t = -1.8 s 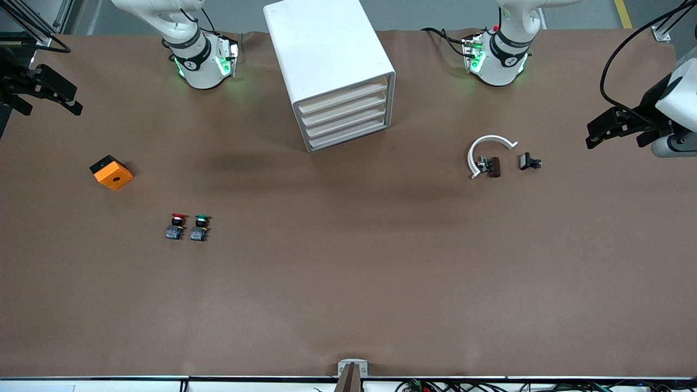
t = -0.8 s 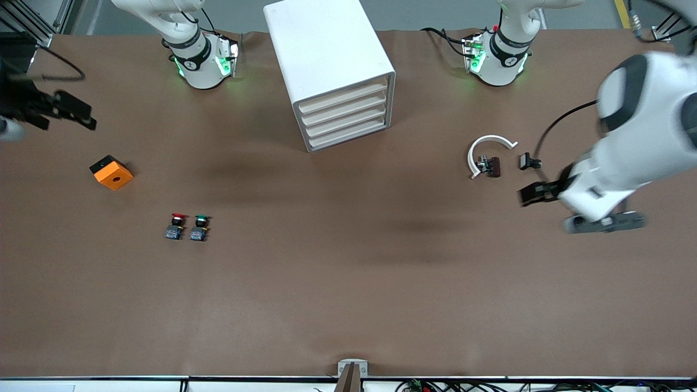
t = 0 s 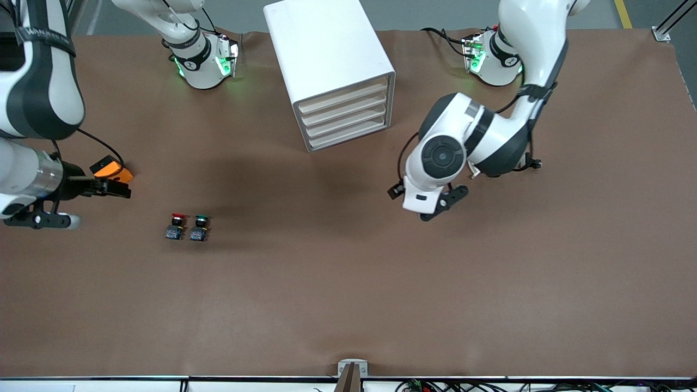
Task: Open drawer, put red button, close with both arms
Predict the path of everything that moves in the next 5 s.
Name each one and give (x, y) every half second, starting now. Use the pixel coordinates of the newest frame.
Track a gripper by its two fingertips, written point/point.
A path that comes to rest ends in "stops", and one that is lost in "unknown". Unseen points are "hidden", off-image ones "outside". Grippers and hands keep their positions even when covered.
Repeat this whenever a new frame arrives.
red push button: (175, 226) (175, 226) (175, 226) (175, 226) (175, 226) (174, 226) (173, 226) (173, 221) (181, 211) (237, 172) (292, 133)
white drawer: (333, 74) (333, 74) (333, 74) (333, 74) (333, 74) (333, 74) (333, 74) (337, 88) (342, 104) (346, 114) (350, 124)
robot's left gripper: (397, 190)/(423, 171) (379, 170)/(392, 142) (371, 155)/(372, 126) (361, 144)/(361, 116) (352, 135)/(351, 108) (350, 124)/(350, 105) (347, 116)/(346, 108) (350, 121)/(350, 117) (355, 137)/(355, 134) (363, 155)/(363, 151) (366, 163)/(366, 158)
robot's right gripper: (92, 193)/(128, 195) (106, 213)/(136, 217) (130, 221)/(159, 225) (146, 220)/(172, 227) (155, 221)/(179, 230) (161, 223)/(185, 231) (167, 227)/(178, 230) (167, 227)/(178, 230) (169, 214)/(180, 219) (221, 164)/(230, 174) (288, 129)/(295, 141)

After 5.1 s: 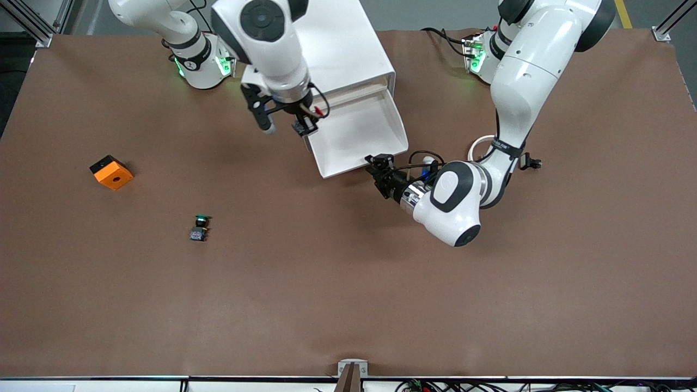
red push button: (308, 122) (335, 130) (361, 137) (367, 138) (373, 139) stops
robot's left gripper: (367, 166)/(366, 158) (374, 189)/(372, 160) (409, 212)/(410, 178) (448, 223)/(462, 190) (466, 227)/(493, 204) (425, 218)/(458, 208) (391, 199)/(421, 192) (389, 182)/(418, 175) (391, 184)/(420, 177) (399, 190)/(427, 182) (412, 200)/(440, 190)
robot's right gripper: (304, 120)/(310, 131) (337, 116)/(341, 129) (357, 134)/(359, 146) (371, 130)/(373, 141) (374, 133)/(375, 144) (374, 127)/(378, 154) (367, 124)/(383, 149) (367, 124)/(383, 149) (366, 123)/(384, 147) (366, 124)/(385, 147) (361, 121)/(382, 145)

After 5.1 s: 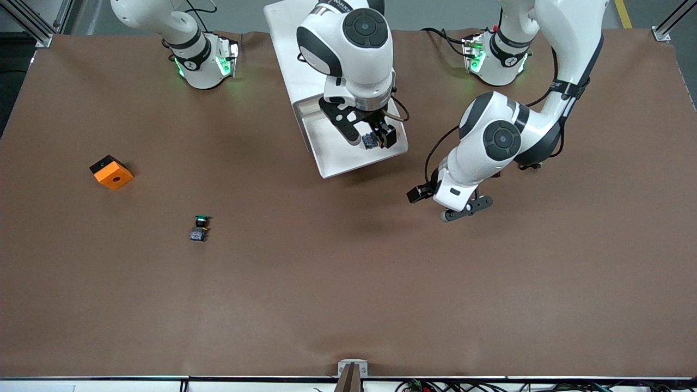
red push button: (376, 138) (376, 138) (376, 138) (376, 138) (376, 138) (376, 138) (376, 138) (373, 133) (366, 118) hidden hidden
white drawer: (351, 127) (351, 127) (351, 127) (351, 127) (351, 127) (351, 127) (351, 127) (348, 121) (343, 105) (337, 87) (334, 77)
robot's left gripper: (413, 200)/(441, 190) (416, 202)/(443, 191) (416, 202)/(443, 191) (416, 202)/(443, 191) (414, 201)/(441, 190) (398, 192)/(425, 183) (381, 177)/(408, 168) (370, 163)/(398, 156) (360, 147)/(388, 140) (353, 131)/(381, 124) (350, 124)/(377, 115)
robot's right gripper: (361, 121)/(383, 145) (309, 137)/(342, 152) (234, 158)/(273, 163) (134, 170)/(176, 172) (62, 170)/(107, 168) (36, 160)/(85, 160) (38, 145)/(87, 144) (42, 137)/(90, 135) (40, 135)/(88, 133) (28, 115)/(79, 114) (35, 115)/(84, 115)

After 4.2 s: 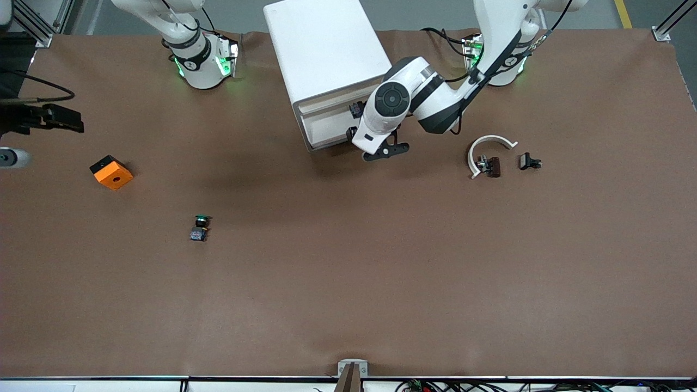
white drawer: (340, 96) (335, 81) (333, 74) stops
robot's left gripper: (356, 138)/(383, 131) (352, 127)/(379, 120) (349, 121)/(375, 112) (343, 127)/(368, 115) (360, 178)/(384, 161) (413, 210)/(438, 190) (465, 225)/(495, 206) (513, 223)/(551, 208) (567, 183)/(610, 172) (572, 135)/(616, 126) (572, 124)/(617, 120)
robot's right gripper: (32, 129)/(81, 128) (38, 110)/(88, 110) (37, 116)/(85, 116) (38, 108)/(85, 109) (35, 109)/(81, 111) (28, 111)/(75, 112) (26, 110)/(73, 112) (30, 109)/(77, 110) stops

